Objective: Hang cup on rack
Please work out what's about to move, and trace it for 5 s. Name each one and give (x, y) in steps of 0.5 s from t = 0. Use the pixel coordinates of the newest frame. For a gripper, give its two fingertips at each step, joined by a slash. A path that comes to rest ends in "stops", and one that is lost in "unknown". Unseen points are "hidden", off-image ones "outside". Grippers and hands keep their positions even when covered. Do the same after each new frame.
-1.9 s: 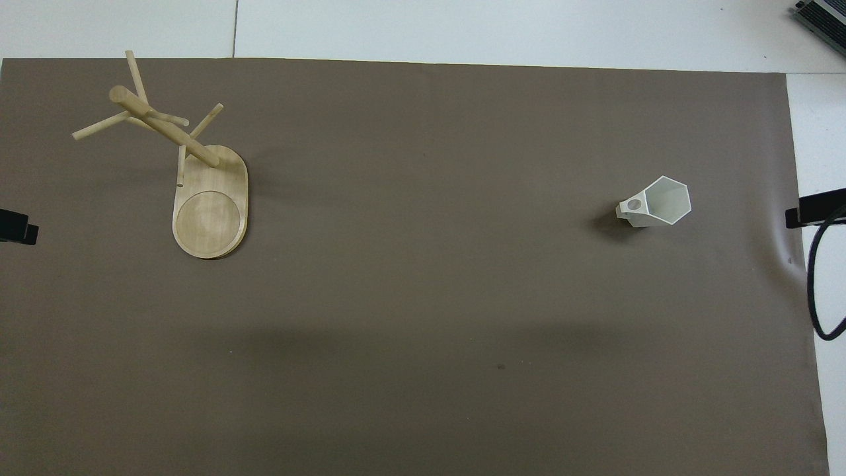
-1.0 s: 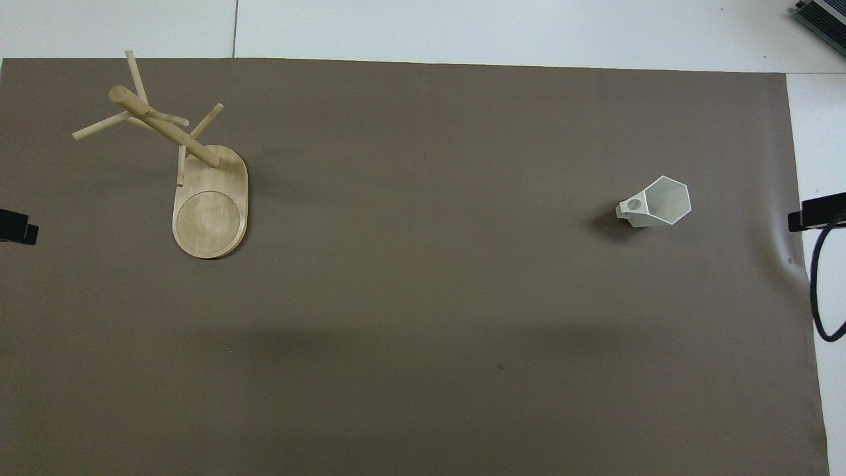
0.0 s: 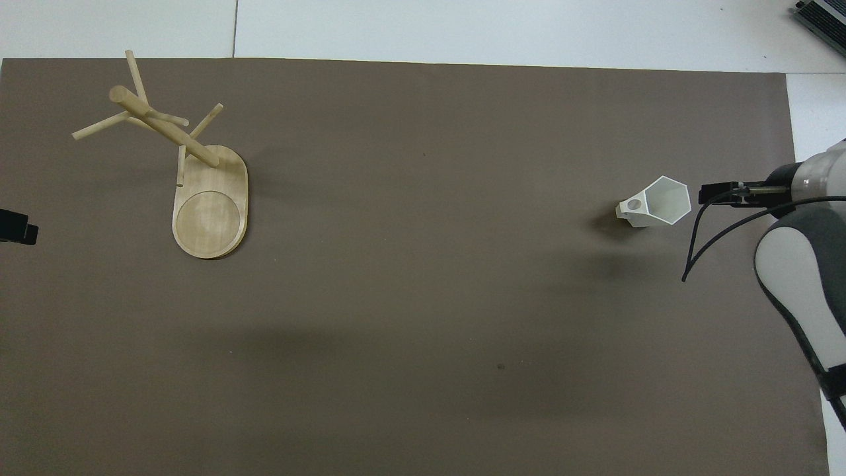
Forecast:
white hexagonal cup: (657, 202) (657, 202) (657, 202) (659, 200) (612, 196) (464, 191) (334, 174) (280, 181) (266, 189) stops
robot's left gripper: (27, 234)/outside (27, 234)/outside (27, 234)/outside (27, 234)/outside (27, 234)/outside (27, 234)/outside (29, 236)/outside (38, 250)/outside (80, 237)/(22, 205) (122, 238)/(82, 191) (169, 248)/(135, 194)
robot's right gripper: (759, 200)/(703, 197) (722, 198)/(672, 196) (705, 200)/(671, 199) (685, 198)/(683, 198) (649, 204)/(647, 204) (486, 200)/(484, 200) (363, 174)/(362, 173) (323, 189)/(321, 188) (311, 199)/(309, 199) stops

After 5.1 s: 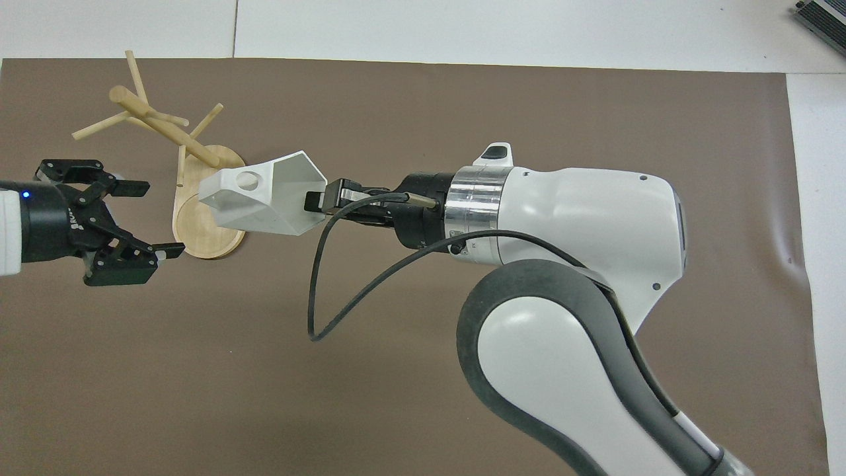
white hexagonal cup: (266, 194) (268, 198) (250, 206) (234, 212) (228, 219) (221, 228) (216, 234) stops
robot's left gripper: (176, 246)/(144, 190) (191, 236)/(161, 177) (218, 236)/(190, 176) (208, 234)/(183, 170) (207, 240)/(191, 170) (209, 261)/(201, 190) (191, 268)/(184, 196) (189, 267)/(178, 198) (195, 289)/(185, 221) (201, 290)/(191, 222) (210, 289)/(200, 219)
robot's right gripper: (311, 202)/(309, 202) (314, 204)/(312, 204) (305, 211)/(303, 210) (278, 219)/(275, 218) (274, 225)/(272, 224) (268, 232)/(266, 232) (264, 237)/(262, 236) stops

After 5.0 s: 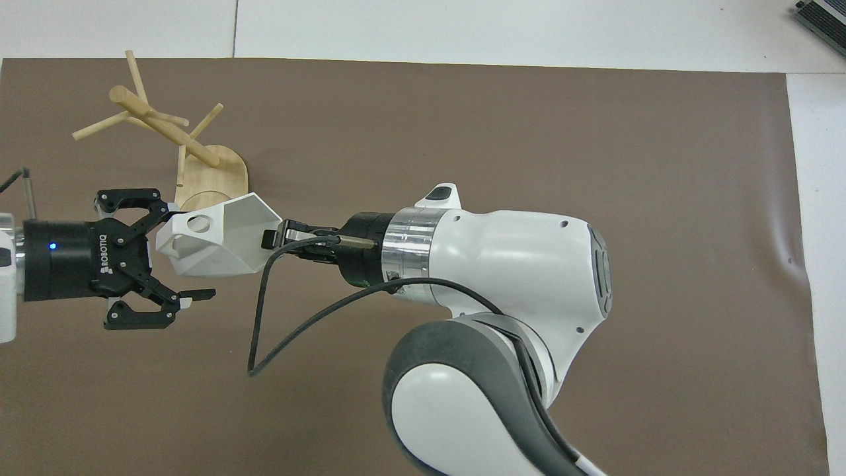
white hexagonal cup: (221, 237) (222, 238) (222, 237) (220, 235) (218, 221) (220, 203) (225, 185) (230, 167) (228, 153) (217, 142) (209, 133)
robot's left gripper: (210, 289)/(200, 219) (217, 278)/(209, 227) (217, 278)/(209, 227) (217, 277)/(209, 226) (213, 261)/(201, 213) (224, 240)/(200, 201) (236, 229)/(202, 203) (245, 206)/(210, 189) (243, 191)/(208, 177) (229, 177)/(194, 166) (229, 171)/(195, 164)
robot's right gripper: (268, 240)/(266, 240) (270, 240)/(268, 240) (270, 240)/(267, 240) (291, 248)/(251, 233) (316, 237)/(263, 214) (544, 141)/(509, 106) (549, 142)/(514, 107) (550, 142)/(515, 108) (595, 152)/(553, 128) (595, 152)/(553, 128) (606, 155)/(559, 140)

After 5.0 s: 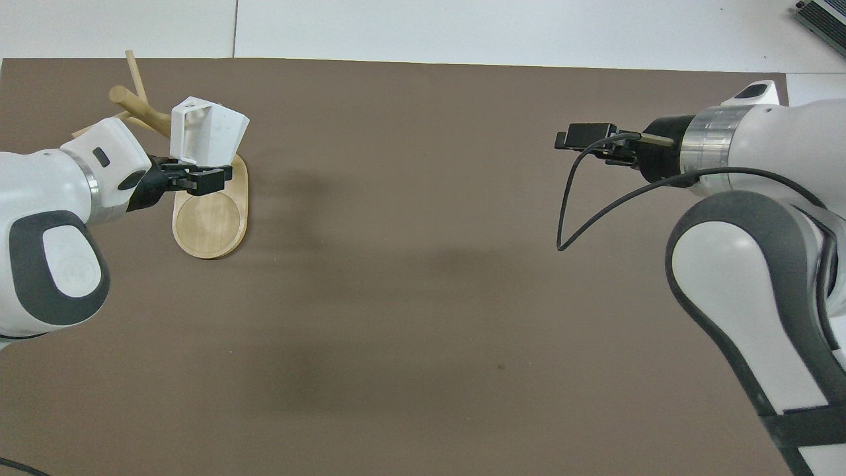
white hexagonal cup: (209, 132) (196, 128) stops
robot's left gripper: (228, 170)/(193, 163) (215, 164)/(181, 159) (211, 161)/(177, 161) (211, 159)/(179, 165) (205, 162)/(156, 165) (163, 215)/(102, 207) (108, 228)/(34, 216) stops
robot's right gripper: (605, 155)/(559, 140) (634, 187)/(590, 161) (672, 201)/(619, 183) (710, 211)/(649, 199) (737, 211)/(673, 199) (757, 209)/(691, 198) (790, 211)/(720, 196) (817, 193)/(742, 180) (832, 188)/(756, 184) stops

